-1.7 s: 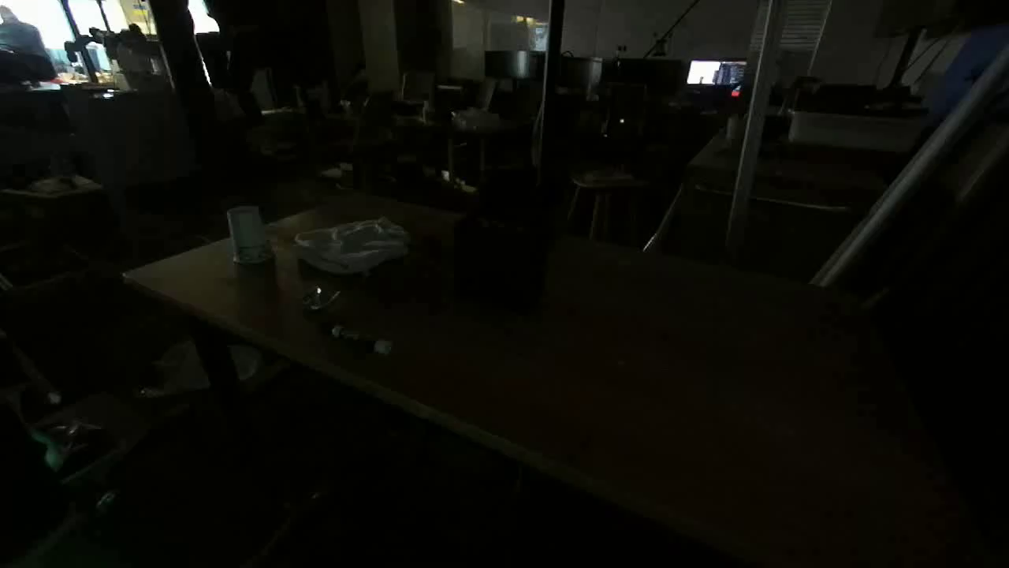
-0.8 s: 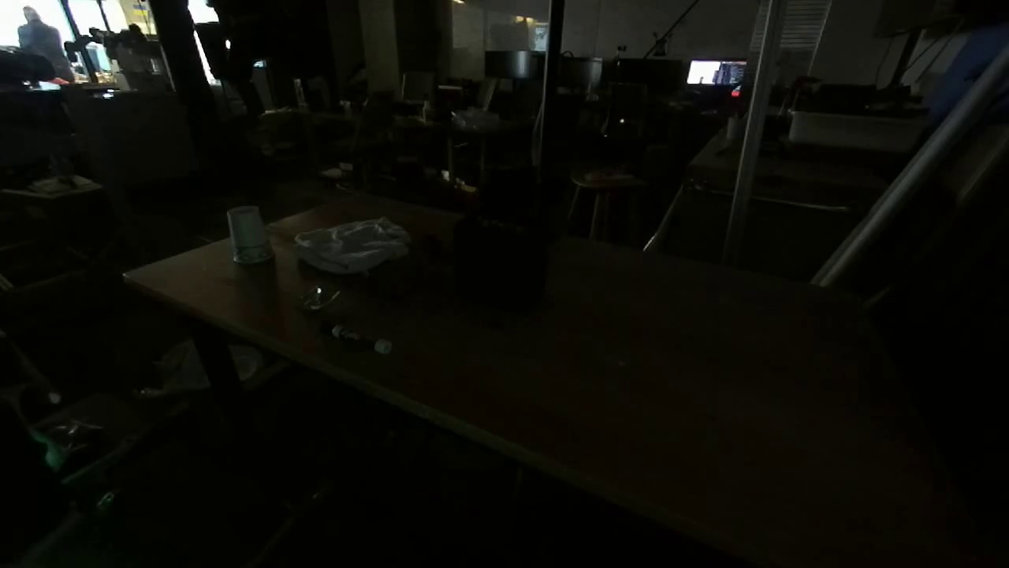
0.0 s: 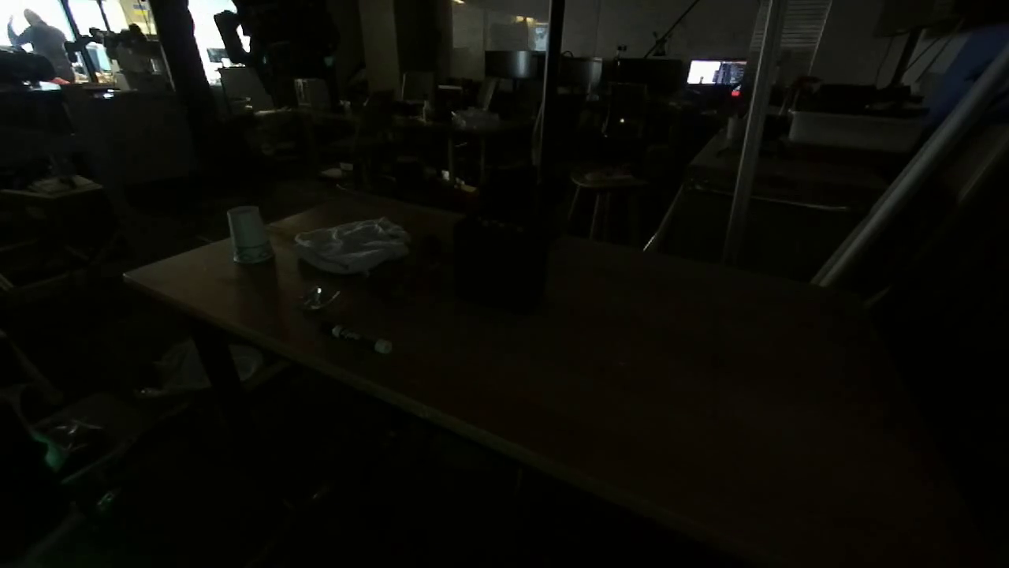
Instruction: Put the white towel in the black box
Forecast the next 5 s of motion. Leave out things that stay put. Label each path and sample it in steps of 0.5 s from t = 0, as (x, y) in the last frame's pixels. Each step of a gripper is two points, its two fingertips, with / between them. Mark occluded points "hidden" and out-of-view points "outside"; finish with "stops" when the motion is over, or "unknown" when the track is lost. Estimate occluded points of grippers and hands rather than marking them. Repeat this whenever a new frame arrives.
white towel: (353, 245) (353, 245) (353, 245) (353, 245) (350, 246) (343, 247) (329, 240) (342, 212) (405, 171) (448, 197) (492, 222)
gripper: (333, 84)/(278, 92) (351, 111)/(300, 117) (364, 156)/(318, 161) (372, 207)/(330, 209) (375, 252)/(334, 252) (356, 253)/(335, 252) (326, 238)/(320, 237) (337, 196)/(330, 195) (414, 145)/(408, 146) (489, 146)/(482, 148) (491, 202)/(484, 203)

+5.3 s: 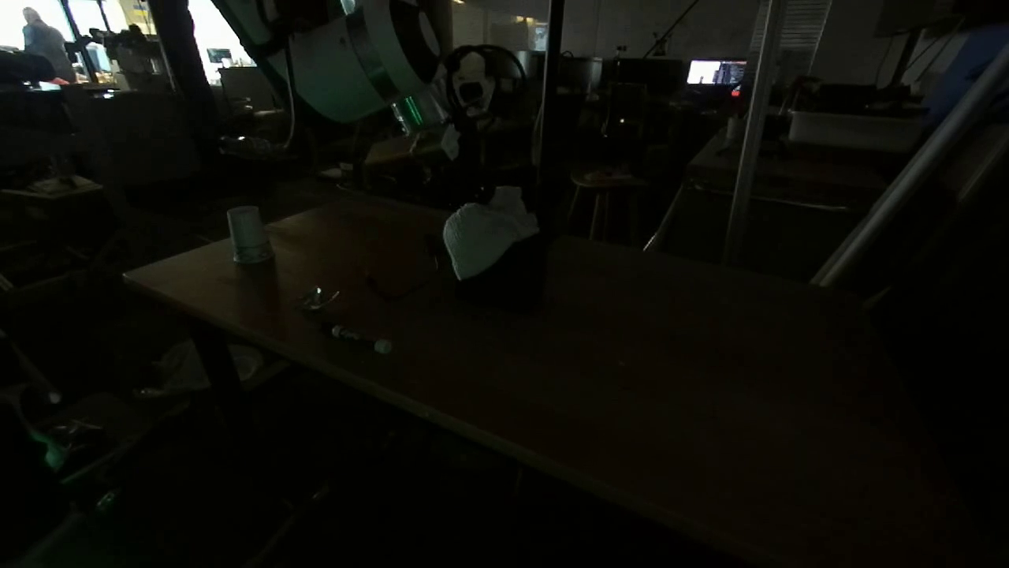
white towel: (489, 230) (483, 227) (475, 226) (475, 226) (475, 226) (475, 226) (474, 224) (467, 218) (456, 214) (444, 213) (432, 211)
black box: (501, 252) (495, 252) (489, 251) (489, 251) (489, 251) (489, 251) (485, 250) (475, 248) (464, 244) (452, 240) (440, 235)
dark red-framed glasses: (410, 270) (410, 270) (407, 270) (407, 270) (407, 270) (407, 270) (406, 270) (403, 270) (395, 269) (382, 268) (371, 265)
gripper: (486, 226)/(480, 227) (480, 226)/(472, 226) (490, 195)/(457, 196) (495, 133)/(455, 144) (482, 148)/(470, 152) (472, 190)/(472, 190) (475, 223)/(474, 223) (464, 233)/(464, 233) (450, 234)/(450, 234) (439, 236)/(439, 236) (427, 235)/(427, 234)

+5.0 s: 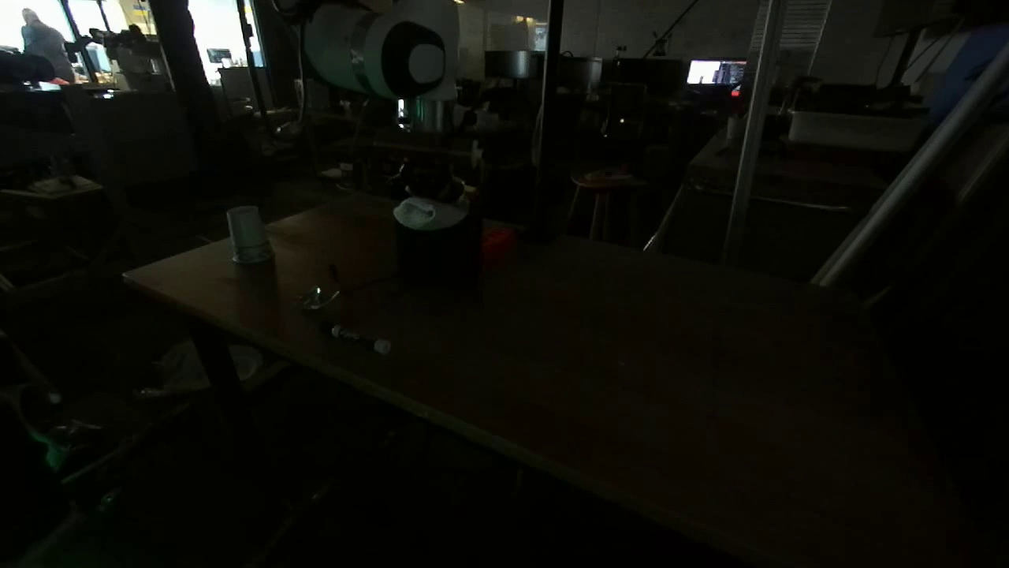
gripper: (427, 235)/(427, 234) (437, 211)/(436, 211) (440, 190)/(440, 190) (434, 175)/(434, 175) (447, 169)/(446, 169) (455, 201)/(455, 201) (440, 248)/(440, 248) (437, 254)/(436, 254) (435, 251)/(435, 251) (437, 228)/(437, 228) (435, 201)/(435, 201)

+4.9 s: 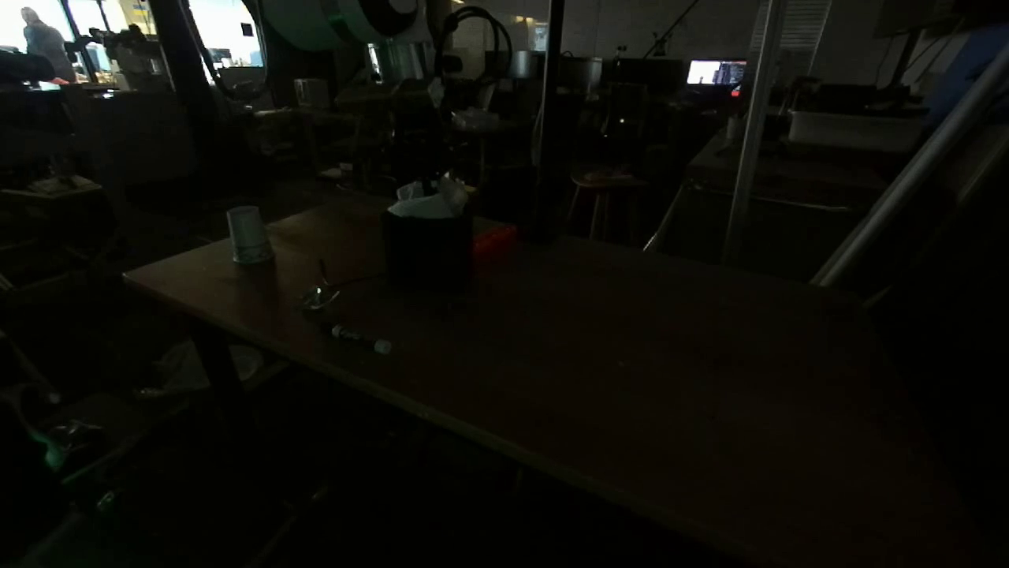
gripper: (435, 204)/(435, 204) (432, 189)/(431, 189) (422, 198)/(421, 198) (417, 202)/(416, 202) (418, 199)/(418, 199) (425, 195)/(425, 195) (429, 196)/(428, 196) (432, 197)/(431, 197) (422, 215)/(421, 215) (416, 221)/(416, 221) (411, 222)/(411, 222)

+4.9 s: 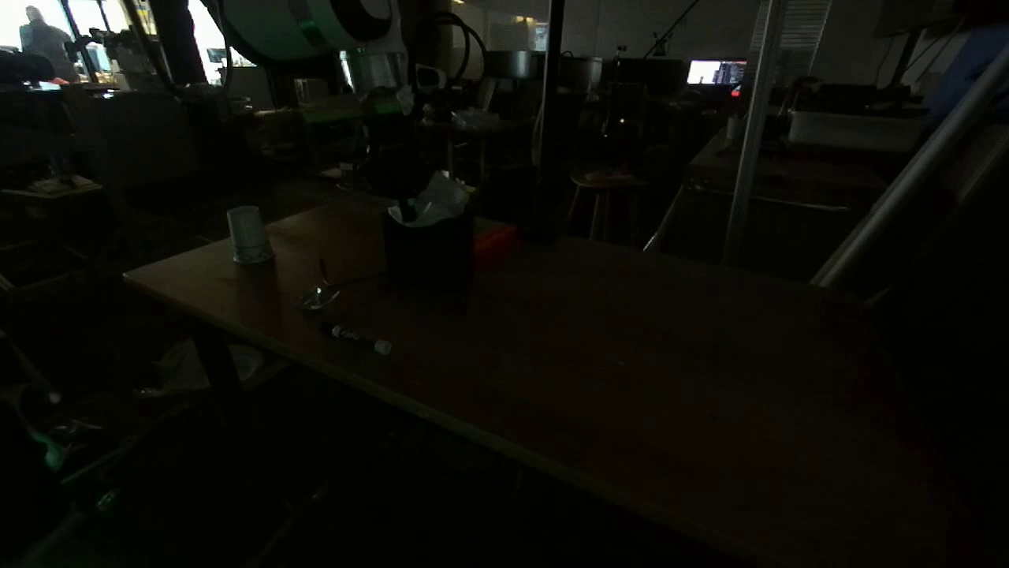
gripper: (412, 222)/(412, 222) (410, 217)/(410, 217) (418, 211)/(418, 211) (425, 215)/(425, 215) (426, 228)/(425, 228) (414, 255)/(414, 255) (413, 254)/(412, 254) (423, 229)/(422, 229) (426, 191)/(426, 191) (428, 146)/(427, 146) (425, 152)/(424, 152)

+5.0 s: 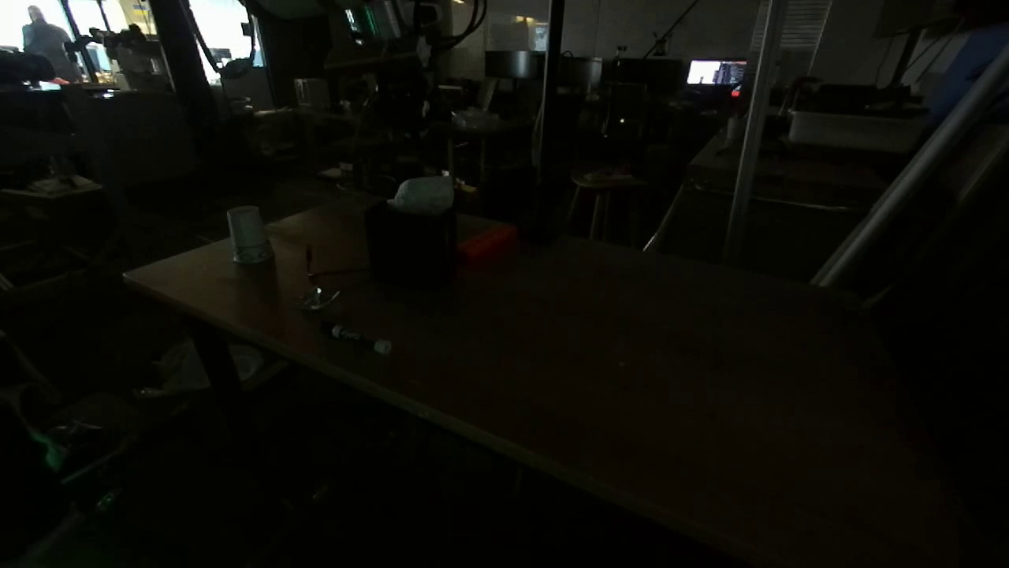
white towel: (419, 202) (419, 202) (419, 202) (419, 202) (419, 202) (418, 203) (415, 207) (411, 211) (409, 214) stops
gripper: (425, 152)/(424, 152) (430, 179)/(429, 179) (433, 195)/(433, 195) (429, 199)/(429, 199) (424, 186)/(423, 186) (418, 197)/(418, 197) (412, 205)/(411, 206) (403, 215)/(402, 215) (398, 221)/(397, 221) (402, 219)/(401, 219) (412, 219)/(412, 219)

